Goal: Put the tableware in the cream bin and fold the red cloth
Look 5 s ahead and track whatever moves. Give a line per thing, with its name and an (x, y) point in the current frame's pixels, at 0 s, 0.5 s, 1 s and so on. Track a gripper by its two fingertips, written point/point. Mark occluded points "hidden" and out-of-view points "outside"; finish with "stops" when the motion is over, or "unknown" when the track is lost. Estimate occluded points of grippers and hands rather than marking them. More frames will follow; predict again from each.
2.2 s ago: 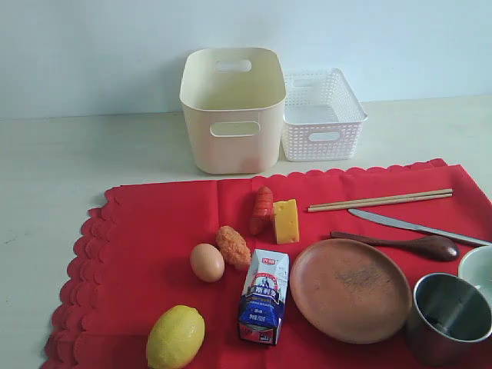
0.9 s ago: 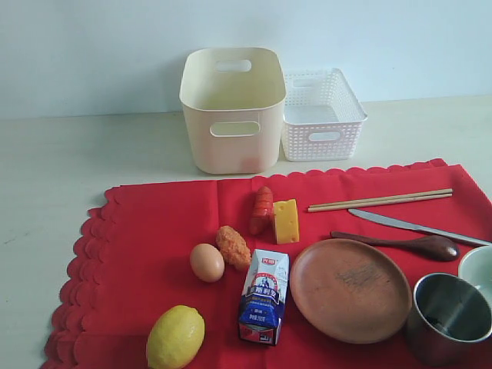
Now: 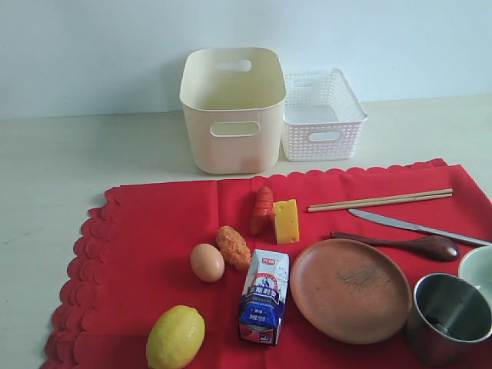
yellow cheese wedge: (286, 221) (286, 221) (286, 221) (286, 221) (286, 221) (286, 221) (286, 221) (288, 223) (296, 211) (314, 144) (328, 79)
robot's right gripper: outside outside outside outside (350, 220)/(384, 207) (289, 214)/(333, 193) (268, 226)/(312, 208) (257, 214)/(296, 203) (275, 214)/(301, 205) (308, 91)/(335, 84) (312, 73)/(335, 68)

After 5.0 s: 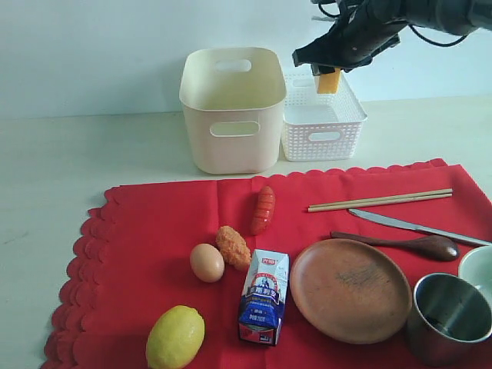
yellow cheese wedge: (328, 79) (320, 124) (320, 129) (316, 126) (316, 126) (316, 126) (316, 126) hidden hidden hidden (316, 126)
red sausage: (263, 210) (263, 210) (263, 210) (263, 210) (263, 210) (263, 210) (263, 210) (263, 210) (263, 210) (298, 161) (342, 101)
robot's right gripper: (312, 73)/(335, 68) (304, 117)/(325, 113) (304, 127)/(325, 122) (316, 87)/(348, 77) (351, 38)/(391, 25) (376, 42)/(424, 34) (289, 142)/(327, 128) (266, 212)/(300, 198) (249, 204)/(283, 198) (255, 200)/(275, 197) (328, 92)/(349, 92)

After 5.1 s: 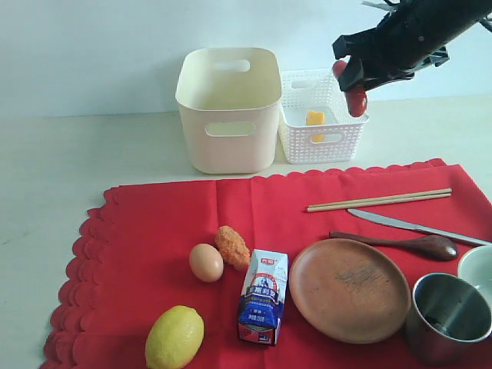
red sausage: (351, 88) (326, 85) (326, 98) (328, 117) (326, 125) (325, 125) (325, 125) (325, 125) (325, 125) (325, 125) hidden
robot's right gripper: (337, 87)/(357, 88) (312, 80)/(328, 80) (318, 94)/(334, 91) (315, 96)/(339, 91) (324, 78)/(351, 76) (304, 92)/(329, 88) (244, 94)/(270, 86) (188, 130)/(215, 116) (219, 201)/(243, 184) (194, 229)/(217, 207) (184, 277)/(205, 250)

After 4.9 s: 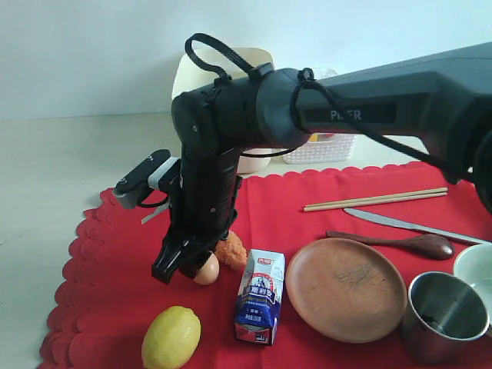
brown egg: (202, 266) (203, 266) (196, 228) (235, 174) (286, 118) (320, 90) (327, 102) (330, 107) (333, 112) (330, 130) (327, 138)
robot's right gripper: (184, 275)/(205, 247) (184, 277)/(206, 251) (176, 251)/(200, 226) (232, 112)/(259, 96) (310, 73)/(336, 66) (309, 87)/(331, 79) (312, 103)/(334, 94) (317, 98)/(339, 89) (321, 111)/(344, 102) (317, 126)/(346, 115) (316, 92)/(351, 79)

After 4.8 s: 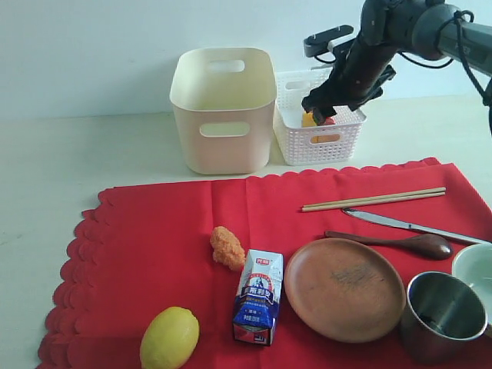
orange fried chicken piece: (228, 248) (228, 248) (228, 248) (228, 248) (228, 248) (230, 248) (280, 128) (308, 84) (304, 91) (293, 105) (292, 118)
robot's right gripper: (317, 122)/(350, 109) (319, 64)/(355, 56) (307, 142)/(343, 129) (211, 235)/(240, 205) (211, 255)/(239, 228) (213, 257)/(237, 235) (250, 126)/(278, 110) (296, 74)/(323, 69) (282, 94)/(305, 90) (280, 104)/(303, 100) (273, 89)/(310, 83)

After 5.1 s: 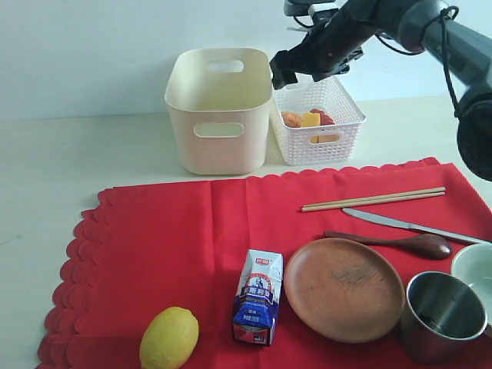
yellow lemon: (169, 338) (168, 338) (168, 338) (168, 339) (169, 341) (161, 346) (150, 353) (152, 291) (220, 126) (320, 31) (325, 51)
robot's right gripper: (275, 85)/(312, 78) (296, 39)/(335, 32) (256, 78)/(292, 68) (173, 165)/(200, 135) (163, 332)/(140, 278) (200, 364)/(171, 312) outside/(141, 328) (159, 353)/(145, 301) (202, 132)/(216, 93) (326, 19)/(361, 5) (305, 65)/(335, 56)

